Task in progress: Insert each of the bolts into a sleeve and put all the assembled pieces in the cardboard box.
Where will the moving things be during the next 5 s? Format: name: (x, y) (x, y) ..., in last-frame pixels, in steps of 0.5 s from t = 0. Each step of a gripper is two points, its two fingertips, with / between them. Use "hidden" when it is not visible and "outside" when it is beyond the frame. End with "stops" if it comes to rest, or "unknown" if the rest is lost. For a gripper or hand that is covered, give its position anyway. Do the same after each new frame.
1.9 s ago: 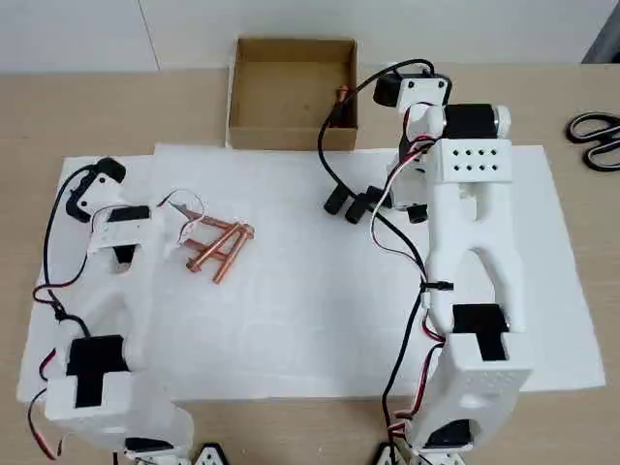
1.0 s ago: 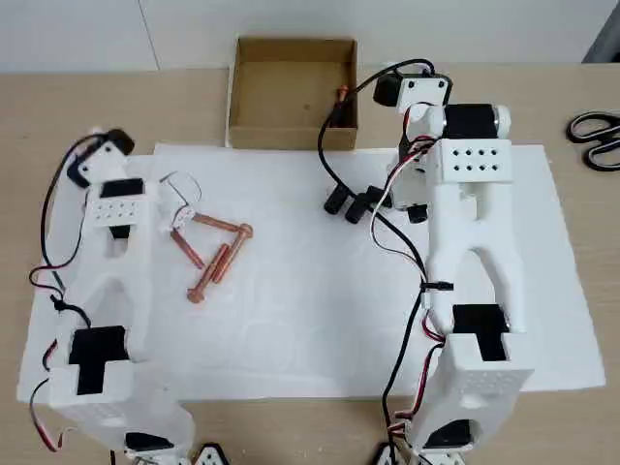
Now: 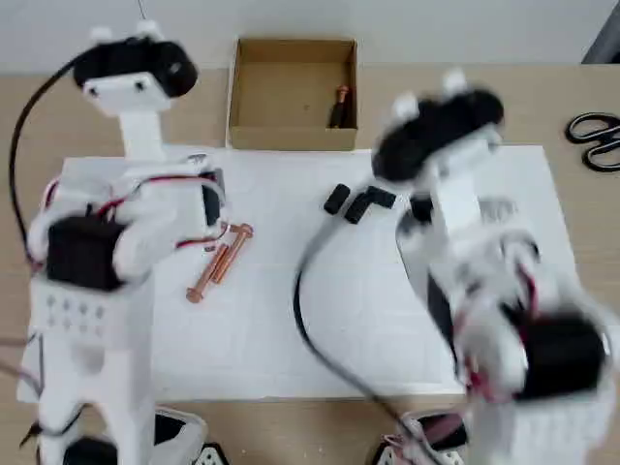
copper bolt: (204, 210) (218, 203) (243, 208) (260, 212) (276, 215) (293, 219) (305, 225) (307, 228) (311, 233) stops
black sleeve: (421, 210) hidden (363, 278) (351, 277) (339, 277) (326, 276) stops
left gripper: (191, 163)/(205, 160) (201, 180)/(221, 177) (226, 185)/(244, 183) (242, 189)/(261, 188) (258, 193)/(277, 193) (274, 198)/(294, 198) (286, 203)/(306, 204) (289, 205)/(310, 206) (293, 210)/(314, 212) (292, 212)/(313, 214) (290, 213)/(310, 215)
right gripper: (407, 220)/(436, 210) (382, 246)/(407, 237) (354, 275)/(376, 267) (340, 276)/(363, 268) (326, 276)/(349, 268) (313, 277)/(336, 268) stops

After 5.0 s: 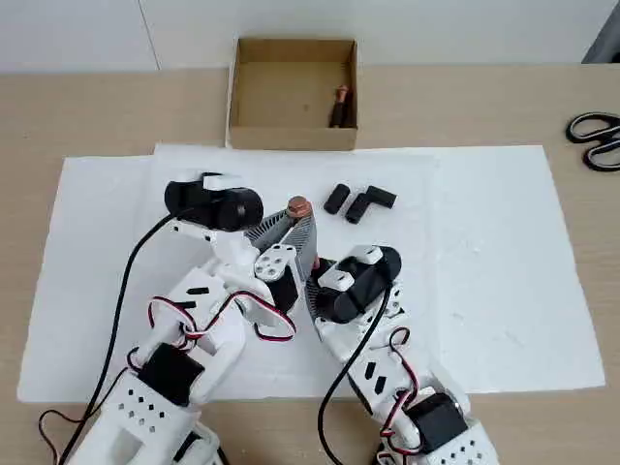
copper bolt: (308, 235) (310, 245) (313, 255) (315, 269) (323, 280) (358, 274) (389, 203) (405, 93) hidden hidden hidden
black sleeve: (325, 274) (324, 275) (322, 277) (320, 278) (324, 280) (357, 274) (388, 203) (404, 92) hidden hidden hidden
left gripper: (290, 213)/(310, 215) (292, 224)/(313, 226) (295, 234)/(316, 236) (298, 249)/(318, 252) (295, 261)/(317, 287) (183, 245)/(227, 247) (110, 245)/(157, 226) (108, 268)/(139, 257) (110, 272)/(141, 263) stops
right gripper: (312, 278)/(335, 269) (312, 280)/(334, 271) (311, 282)/(333, 272) (310, 283)/(332, 273) (313, 283)/(335, 273) (344, 274)/(368, 265) (374, 202)/(398, 196) (390, 92)/(415, 87) (325, 70)/(345, 66) (307, 89)/(332, 85) (307, 90)/(335, 85)

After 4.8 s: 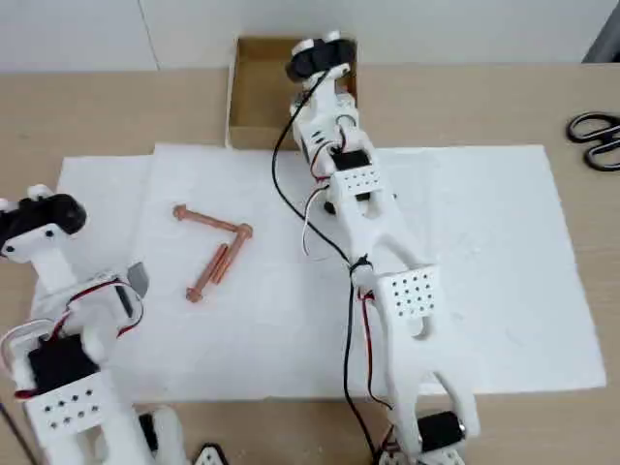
left gripper: (110, 272)/(141, 263) (111, 272)/(142, 262) (117, 271)/(149, 261) (131, 269)/(164, 260) (135, 270)/(169, 262) (137, 271)/(170, 264) (137, 271)/(170, 264) (135, 269)/(170, 264) (155, 249)/(192, 220) (176, 234)/(210, 187) (181, 239)/(210, 189)
right gripper: (295, 101)/(324, 96) (324, 74)/(353, 68) (350, 84)/(378, 78) (371, 147)/(396, 146) (358, 178)/(383, 180) (345, 193)/(370, 199) (347, 200)/(369, 206) (350, 197)/(370, 202) (357, 190)/(375, 194) stops

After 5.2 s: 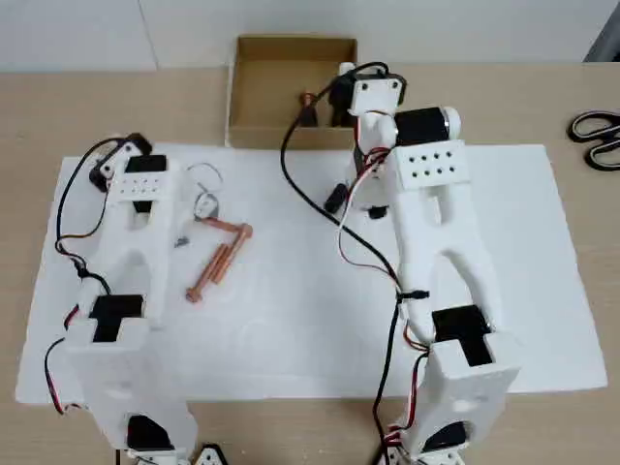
copper bolt: (206, 219) (206, 224) (211, 230) (213, 232) (213, 231) (217, 228) (211, 186) (199, 121) (217, 185) (238, 182) (286, 165)
black sleeve: hidden hidden hidden hidden hidden hidden hidden hidden (407, 218) (380, 227) (358, 245)
left gripper: (180, 244)/(207, 192) (174, 240)/(198, 203) (185, 233)/(204, 212) (193, 226)/(207, 215) (194, 224)/(207, 215) (199, 220)/(212, 211) (196, 171)/(210, 164) (188, 95)/(202, 91) (209, 147)/(224, 144) (228, 149)/(244, 147) (274, 138)/(293, 137)
right gripper: (359, 192)/(378, 196) (359, 192)/(378, 196) (359, 192)/(378, 196) (359, 193)/(378, 197) (359, 193)/(378, 197) (359, 193)/(378, 197) (364, 180)/(384, 181) (372, 158)/(393, 155) (387, 214)/(416, 207) (366, 233)/(393, 225) (346, 250)/(370, 243)

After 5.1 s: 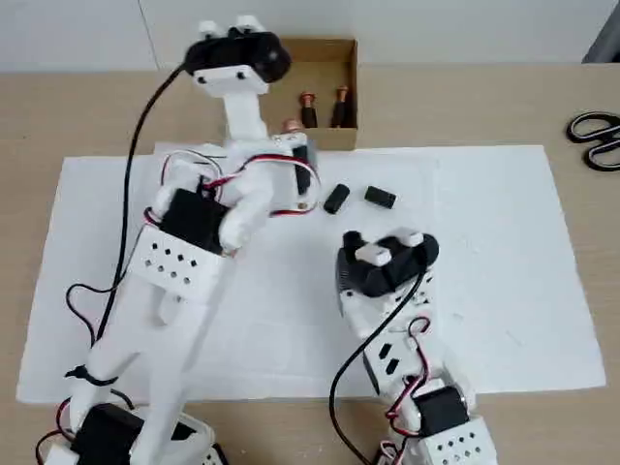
copper bolt: (297, 163) (317, 179) (327, 199) (331, 209) (332, 216) (331, 220) (331, 228) (332, 242) (333, 258) (332, 263) (335, 270)
black sleeve: (355, 249) (350, 253) (339, 259) (338, 265) (338, 268) stops
left gripper: (285, 137)/(304, 136) (304, 153)/(324, 154) (313, 172)/(333, 173) (317, 183)/(337, 184) (318, 189)/(339, 190) (317, 193)/(337, 195) (317, 202)/(337, 204) (316, 216)/(338, 219) (317, 234)/(339, 237) (311, 235)/(335, 239) (291, 219)/(329, 222)
right gripper: (342, 255)/(366, 247) (337, 261)/(362, 252) (327, 268)/(351, 260) (325, 272)/(349, 263) stops

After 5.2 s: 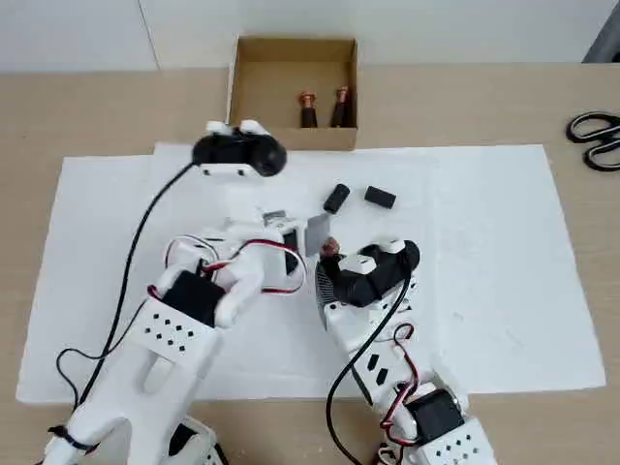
copper bolt: (336, 273) (368, 262) (352, 141) hidden hidden hidden hidden hidden hidden (322, 113) (322, 113)
black sleeve: (336, 272) (368, 262) (353, 143) hidden hidden hidden hidden hidden hidden (322, 99) (322, 99)
left gripper: (283, 212)/(326, 215) (189, 218)/(220, 219) (184, 222)/(215, 224) (185, 225)/(216, 227) (185, 228)/(216, 231) stops
right gripper: (322, 271)/(347, 264) (354, 261)/(379, 255) (341, 147)/(364, 139) (319, 115)/(341, 108) (296, 82)/(317, 77) (294, 94)/(314, 89) (298, 97)/(328, 88) (311, 91)/(344, 82) (325, 75)/(357, 68) (350, 68)/(381, 62) (383, 72)/(415, 66)

